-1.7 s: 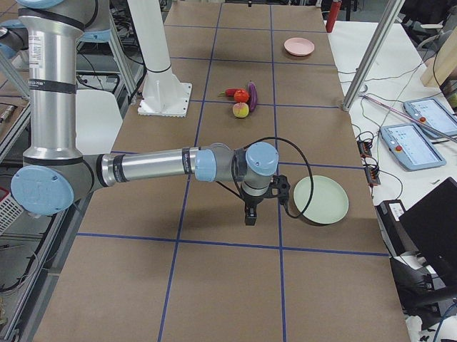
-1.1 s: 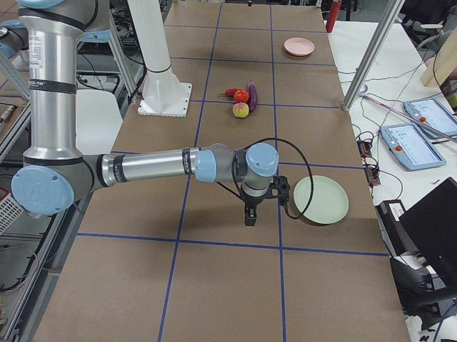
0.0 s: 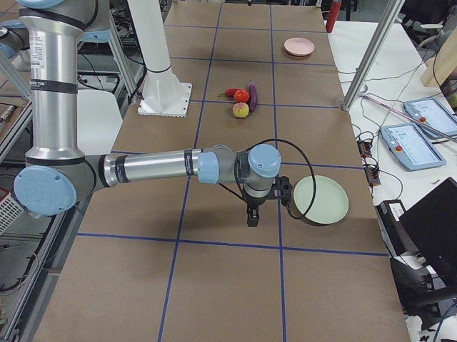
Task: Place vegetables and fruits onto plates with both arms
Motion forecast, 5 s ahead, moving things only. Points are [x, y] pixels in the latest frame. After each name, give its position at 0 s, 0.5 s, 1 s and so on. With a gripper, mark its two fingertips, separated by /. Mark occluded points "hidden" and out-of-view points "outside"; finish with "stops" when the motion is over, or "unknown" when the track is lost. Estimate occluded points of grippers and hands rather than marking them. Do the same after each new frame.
robot's left gripper: [250, 2]/[248, 7] [251, 2]/[249, 7] [253, 6]/[252, 10] [254, 22]/[257, 26] [254, 42]/[262, 47] [257, 62]/[269, 67] [251, 75]/[265, 80] [248, 84]/[262, 88] [245, 87]/[259, 92] stops
robot's right gripper: [249, 198]/[250, 222] [252, 192]/[256, 214] [254, 167]/[257, 188] [253, 162]/[256, 182] [253, 161]/[256, 181] [254, 159]/[256, 179] [254, 161]/[256, 181] [256, 161]/[259, 181] stops

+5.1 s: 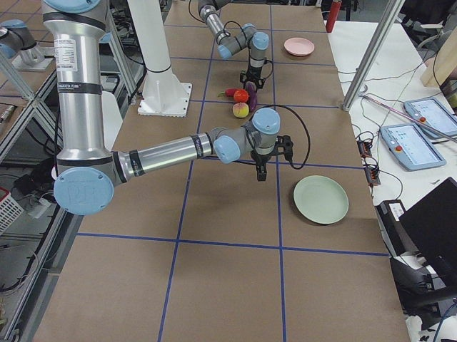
purple eggplant: [251, 96] [263, 81] [274, 66] [285, 51] [290, 41] [294, 35] [297, 40] [301, 45] stops
round red fruit: [241, 96] [235, 95] [228, 95] [224, 94] hidden [224, 94] stops
robot's left gripper: [244, 89]/[255, 93] [251, 88]/[257, 90] [274, 67]/[280, 69] [291, 47]/[296, 49] [302, 34]/[304, 36] [301, 34]/[303, 36] [302, 35]/[304, 38] [304, 33]/[308, 39] stops
robot's right gripper: [258, 158]/[260, 178] [258, 155]/[260, 175] [264, 138]/[265, 157] [264, 117]/[262, 134] [257, 105]/[254, 120] [252, 100]/[248, 115] [246, 98]/[241, 112] [239, 99]/[234, 112] [233, 100]/[228, 112] stops

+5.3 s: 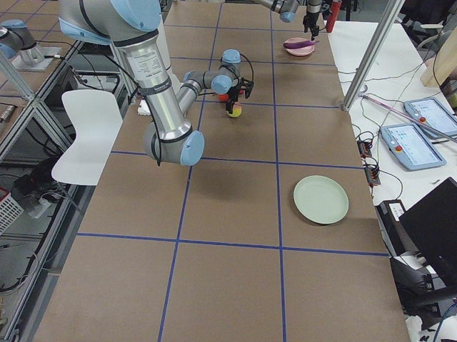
yellow-pink peach: [234, 110] [243, 111] [252, 112] [274, 128] [300, 151] [314, 169] [319, 180] [325, 191] [325, 194] [318, 183] [315, 191]
robot's left gripper: [305, 33]/[311, 41] [305, 33]/[311, 41] [303, 36]/[310, 42] [285, 49]/[293, 56] [253, 68]/[259, 76] [239, 75]/[244, 83] [232, 80]/[236, 88] [231, 83]/[235, 92] [231, 86]/[235, 94] [232, 90]/[234, 93] [232, 89]/[234, 92]
robot's right gripper: [235, 102]/[231, 113] [236, 103]/[232, 114] [249, 102]/[244, 114] [274, 117]/[271, 129] [300, 143]/[299, 157] [316, 165]/[315, 179] [324, 176]/[323, 190] [325, 180]/[324, 194] [328, 180]/[328, 196] [331, 177]/[332, 194] [306, 152]/[304, 170]

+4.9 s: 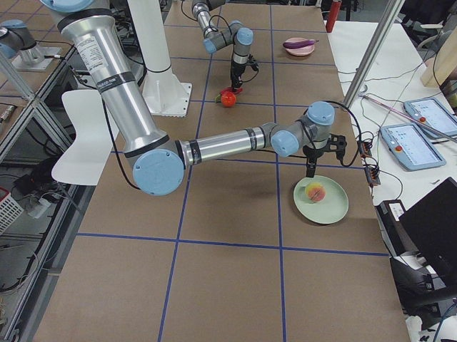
round red fruit: [228, 99] hidden hidden [228, 100] [229, 99] [229, 98] [230, 98] [233, 97] [243, 95] [257, 98] [280, 118]
red chili pepper: [231, 90] [236, 84] [249, 73] [269, 56] [285, 43] [300, 31] [302, 32] [305, 34] [307, 42] [308, 48] [308, 48]
robot's left gripper: [232, 90]/[234, 92] [235, 87]/[236, 90] [250, 74]/[251, 76] [271, 55]/[272, 57] [292, 35]/[294, 36] [301, 29]/[302, 31] [302, 28]/[304, 30] [306, 31]/[307, 33] [308, 33]/[310, 36] [308, 29]/[314, 36] [309, 26]/[316, 33]
robot's right gripper: [310, 157]/[308, 175] [277, 122]/[271, 138] [250, 104]/[243, 117] [235, 96]/[228, 109] [231, 90]/[223, 102] [233, 90]/[225, 102] [232, 95]/[224, 104] [236, 93]/[228, 102] [244, 88]/[236, 97] [259, 91]/[250, 101] [282, 108]/[275, 120]

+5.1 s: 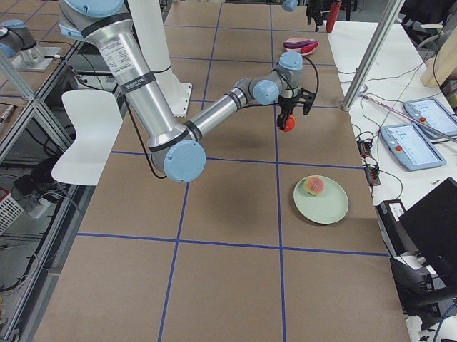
round red fruit: [286, 123] [309, 152] [323, 174] [327, 189] [332, 198] [337, 202] stops
robot's left gripper: [308, 26]/[315, 32] [304, 23]/[312, 29] [295, 24]/[302, 30] [294, 25]/[300, 30] [294, 25]/[300, 30] [291, 23]/[297, 29] [277, 18]/[281, 24] [263, 13]/[263, 19] [257, 10]/[257, 16] [256, 7]/[254, 14] [254, 5]/[251, 12]
robot's right gripper: [289, 116]/[282, 128] [316, 151]/[313, 164] [330, 179]/[330, 194] [333, 191]/[331, 206] [328, 190]/[327, 205] [328, 185]/[328, 202] [313, 172]/[313, 191] [285, 159]/[285, 180] [268, 158]/[268, 179] [261, 170]/[265, 190] [252, 180]/[259, 201]

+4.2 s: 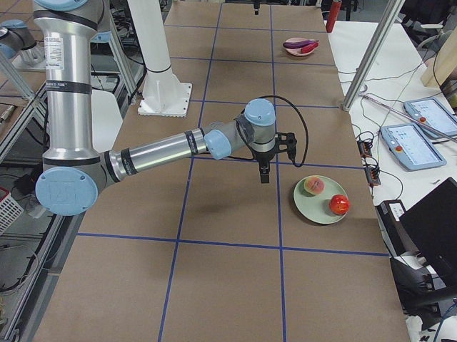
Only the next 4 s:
robot's left gripper: [257, 9]/[256, 16] [256, 6]/[254, 13] [252, 4]/[249, 10] outside/[249, 4] outside/[250, 1] stops
robot's right gripper: [265, 161]/[266, 182] [259, 173]/[264, 194] [249, 183]/[256, 205] [246, 188]/[252, 209] [246, 188]/[252, 210] [247, 190]/[252, 211] [247, 194]/[252, 216] stops

